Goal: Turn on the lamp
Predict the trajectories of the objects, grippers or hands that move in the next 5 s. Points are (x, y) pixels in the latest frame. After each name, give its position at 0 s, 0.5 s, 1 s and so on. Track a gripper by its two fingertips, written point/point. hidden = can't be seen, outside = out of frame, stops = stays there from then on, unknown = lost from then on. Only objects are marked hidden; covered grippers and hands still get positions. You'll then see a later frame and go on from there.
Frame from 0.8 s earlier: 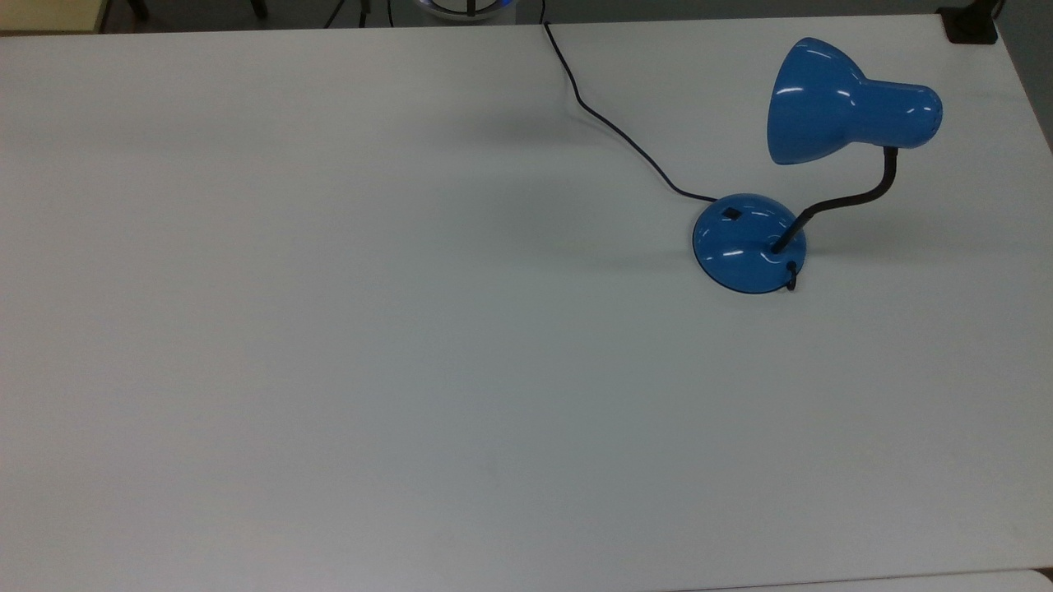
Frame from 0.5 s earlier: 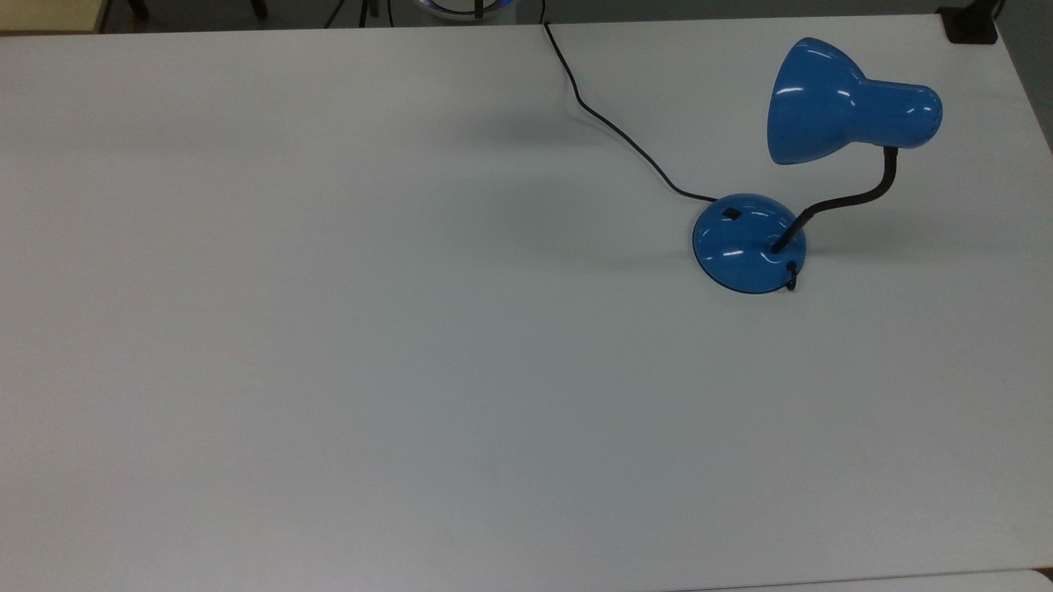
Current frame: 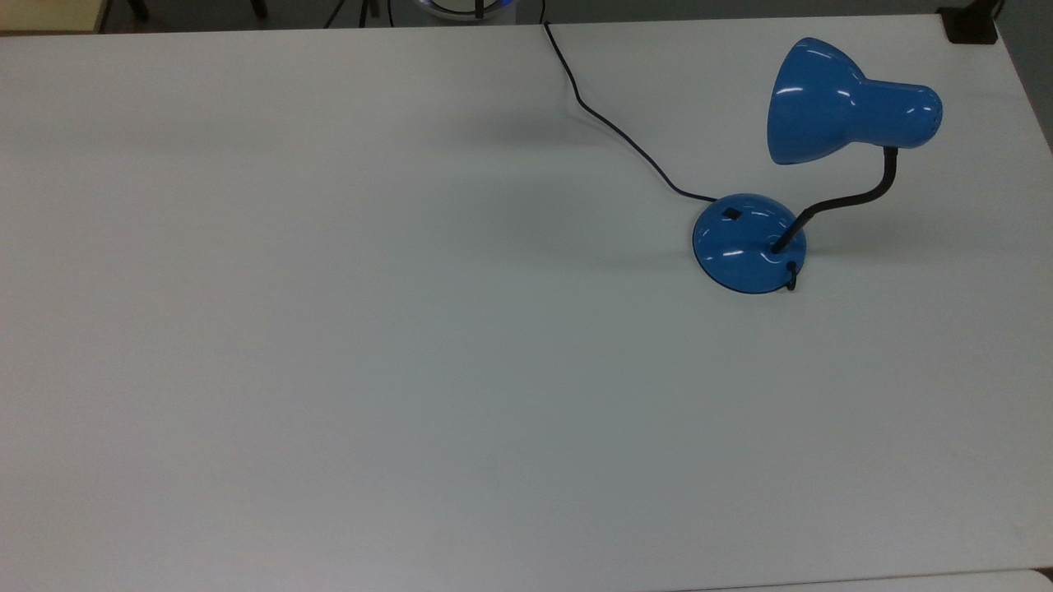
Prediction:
gripper: (383, 17)/(477, 19) (399, 37)/(491, 35) (503, 81)/(579, 61) (620, 114)/(637, 110) (696, 163)/(697, 163) (734, 197)/(734, 197) (744, 212)/(745, 212) (744, 213)/(745, 213) (744, 213)/(745, 213) (746, 216)/(746, 216) (740, 207)/(741, 207)

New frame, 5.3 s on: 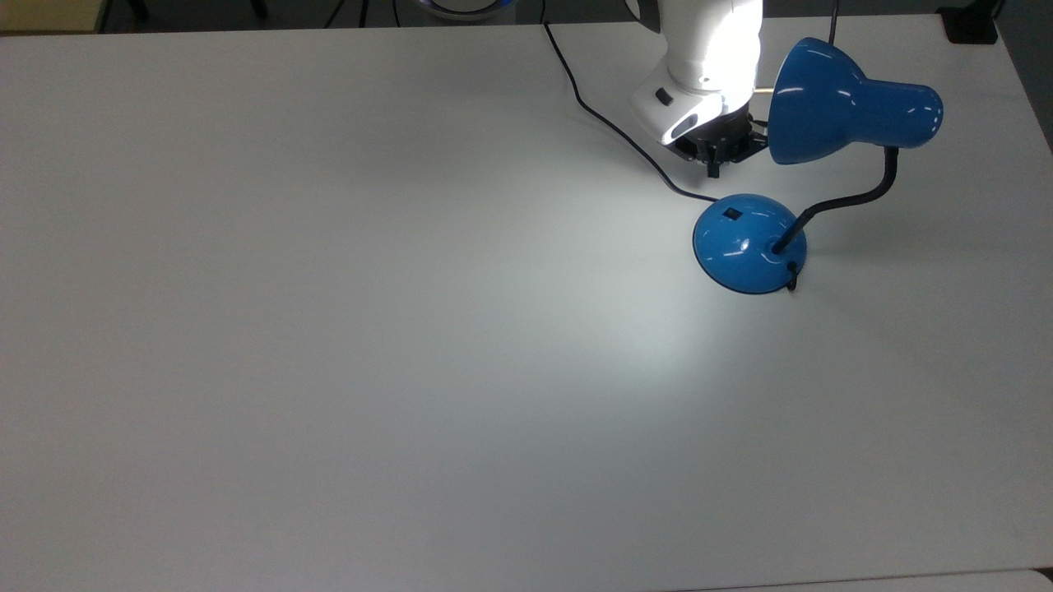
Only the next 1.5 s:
gripper: (718, 179)/(718, 179) (622, 125)/(625, 124) (474, 73)/(529, 66) (374, 53)/(467, 53)

